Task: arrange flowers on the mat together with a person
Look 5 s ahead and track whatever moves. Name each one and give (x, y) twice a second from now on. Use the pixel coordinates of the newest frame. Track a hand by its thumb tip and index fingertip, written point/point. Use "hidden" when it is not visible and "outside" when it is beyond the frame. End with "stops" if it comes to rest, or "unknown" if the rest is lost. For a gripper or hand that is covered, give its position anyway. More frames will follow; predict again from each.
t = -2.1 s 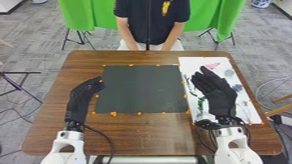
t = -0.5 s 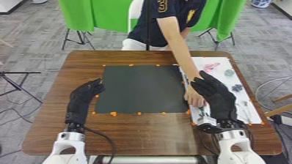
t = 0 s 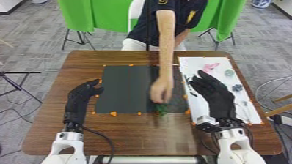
green leafy sprig: (163, 108) (114, 102) (114, 102) stops
branched sprig with yellow-green buds: (239, 109) (239, 109) hidden hidden hidden (239, 109) (239, 109) (239, 108) (238, 104) (221, 89) (184, 81)
left black-gloved robot hand: (103, 89)/(99, 80) (100, 88)/(95, 79) (94, 89)/(89, 80) (88, 89)/(83, 80) (84, 90)/(78, 81) (86, 90)/(80, 82) (89, 91)/(84, 82) (91, 91)/(86, 82) (91, 91)/(87, 83) stops
right black-gloved robot hand: (190, 82)/(199, 71) (190, 82)/(199, 70) (196, 79)/(206, 67) (201, 76)/(212, 64) (209, 75)/(219, 63) (231, 85)/(237, 74) (244, 102)/(251, 96) (240, 110)/(248, 106) (239, 106)/(246, 102) (223, 92)/(230, 89) (187, 85)/(193, 82)
human hand on the left: (167, 100)/(161, 102) (118, 96)/(113, 96) (139, 72)/(136, 74) (160, 48)/(159, 52) (177, 28)/(178, 35) outside outside outside outside outside outside

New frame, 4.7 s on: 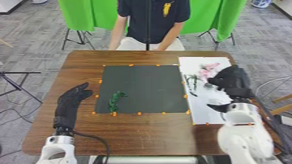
branched sprig with yellow-green buds: (204, 77) (170, 84) (142, 92) (140, 100) stops
dark green forked stem: (191, 85) (191, 85) (191, 85) (191, 85) (191, 85) (191, 85) (191, 85) (191, 85) (191, 85) (191, 85) (183, 89)
left black-gloved robot hand: (92, 92)/(88, 83) (93, 93)/(89, 84) (94, 94)/(90, 84) (96, 94)/(93, 85) (98, 95)/(95, 85) (97, 94)/(94, 85) (98, 94)/(95, 85) (99, 95)/(96, 85) (100, 95)/(96, 86) (101, 93)/(97, 84) (101, 91)/(97, 82)
right black-gloved robot hand: (208, 80)/(214, 77) (173, 88)/(179, 85) (144, 96)/(150, 92) (139, 100)/(145, 96) (137, 99)/(143, 94) (152, 90)/(154, 99) (150, 92)/(154, 104) (144, 97)/(149, 110) (159, 85)/(158, 95) (196, 86)/(203, 76) (202, 85)/(212, 71)
human hand on the left: outside outside outside outside outside outside outside outside outside (125, 48)/(121, 51) (135, 61)/(132, 63)

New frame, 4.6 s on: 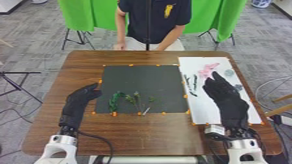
dark green forked stem: (191, 85) (181, 91) (171, 96) (163, 100) stops
left black-gloved robot hand: (101, 92)/(98, 83) (101, 90)/(97, 81) (101, 88)/(97, 79) (101, 86)/(97, 78) (100, 87)/(96, 79) (100, 89)/(96, 81) (101, 92)/(98, 83) (102, 92)/(99, 84) (102, 93)/(99, 84) (103, 93)/(100, 84) (88, 89)/(83, 80)
right black-gloved robot hand: (204, 87)/(214, 72) (201, 85)/(212, 70) (199, 83)/(210, 68) (197, 82)/(209, 67) (196, 82)/(208, 67) (197, 83)/(207, 69) (200, 85)/(203, 72) (203, 84)/(206, 77) (205, 87)/(209, 78) (206, 88)/(208, 82) (202, 86)/(204, 81)
human hand on the left: (125, 48)/(121, 51) (138, 64)/(134, 66) (151, 80)/(147, 81) (161, 93)/(158, 93) (169, 82)/(166, 83) (199, 31)/(200, 37) outside outside outside outside outside

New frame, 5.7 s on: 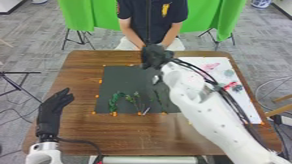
small blue flower: (144, 66) (104, 82) (105, 94) (106, 96) stops
pale blue round flower: (221, 87) (221, 87) (221, 87) (221, 87) hidden hidden (221, 87) hidden hidden (126, 85) (117, 87)
left black-gloved robot hand: (73, 97)/(69, 89) (80, 97)/(75, 88) (84, 93)/(79, 85) (86, 93)/(81, 84) (86, 93)/(82, 85) (93, 92)/(89, 84) (103, 90)/(100, 82) (102, 91)/(99, 83) (99, 92)/(96, 84) (94, 91)/(90, 83) (91, 92)/(87, 84)
right black-gloved robot hand: (143, 67)/(142, 61) (104, 84)/(100, 77) (105, 96)/(101, 89) (104, 97)/(101, 88) (115, 65)/(113, 56) (167, 39)/(172, 27) (218, 66)/(232, 49) (208, 84)/(223, 70) (209, 85)/(224, 71) stops
human hand on the left: outside outside outside outside outside outside (173, 35)/(173, 39) (205, 35)/(206, 39) (221, 81)/(218, 86) (129, 83)/(123, 86) (121, 85)/(112, 87)

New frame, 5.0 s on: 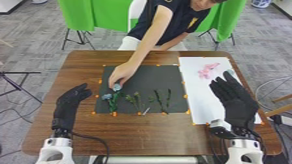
violet-blue flower: hidden hidden hidden (237, 88) (237, 88) (237, 88) (237, 89) (237, 90) (220, 79) (152, 72) (134, 80)
left black-gloved robot hand: (91, 92)/(87, 84) (91, 91)/(86, 82) (89, 92)/(83, 83) (87, 92)/(82, 82) (84, 91)/(78, 81) (85, 90)/(78, 80) (85, 89)/(78, 79) (84, 90)/(77, 80) (80, 89)/(74, 80) stops
right black-gloved robot hand: (210, 85)/(225, 72) (212, 83)/(225, 72) (216, 82)/(229, 71) (261, 67)/(272, 56) (241, 81)/(248, 74) (236, 84)/(242, 78) (233, 89)/(239, 82) (234, 90)/(236, 84) (218, 78)/(219, 73) (149, 70)/(150, 65) (132, 79)/(132, 73)
human hand on the left: (121, 85)/(112, 87) (198, 24)/(201, 29) outside outside outside outside outside outside outside outside outside

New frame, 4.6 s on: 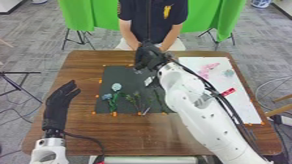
violet-blue flower: (138, 70) (133, 83) (129, 95) (126, 96) (120, 97) stops
left black-gloved robot hand: (80, 90)/(74, 81) (81, 91)/(75, 81) (82, 91)/(76, 81) (83, 92)/(76, 82) (83, 92)/(76, 82) (83, 92)/(76, 82) (82, 89)/(75, 80) (78, 87)/(72, 77) (83, 87)/(78, 78) (98, 90)/(94, 81) (102, 90)/(99, 81)
right black-gloved robot hand: (136, 69)/(136, 63) (132, 81)/(131, 75) (128, 93)/(125, 87) (128, 92)/(126, 84) (128, 87)/(128, 78) (129, 81)/(131, 72) (175, 49)/(171, 39) (178, 61)/(178, 51) (180, 77)/(186, 66) (197, 78)/(207, 66) (203, 77)/(214, 65)

